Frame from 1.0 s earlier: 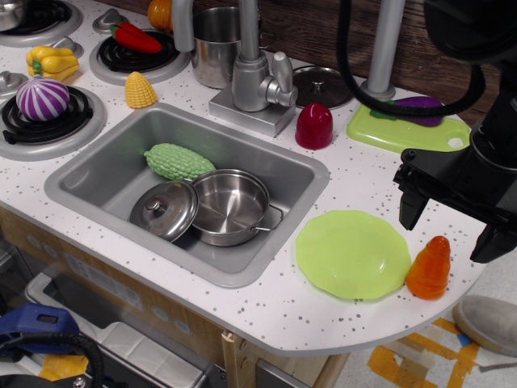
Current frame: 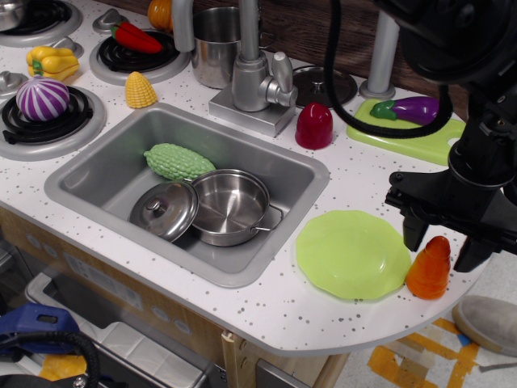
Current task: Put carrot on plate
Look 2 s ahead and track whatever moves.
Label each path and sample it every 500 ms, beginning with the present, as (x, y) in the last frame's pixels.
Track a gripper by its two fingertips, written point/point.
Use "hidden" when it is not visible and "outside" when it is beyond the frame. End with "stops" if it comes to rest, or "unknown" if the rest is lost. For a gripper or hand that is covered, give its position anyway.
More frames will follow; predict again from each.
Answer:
orange toy carrot: (430, 270) (433, 259) (438, 240) (386, 236) (351, 247)
black robot gripper: (412, 249)/(461, 270) (423, 241)/(459, 255) (431, 221)/(467, 235) (379, 218)/(411, 234) (343, 230)/(372, 247)

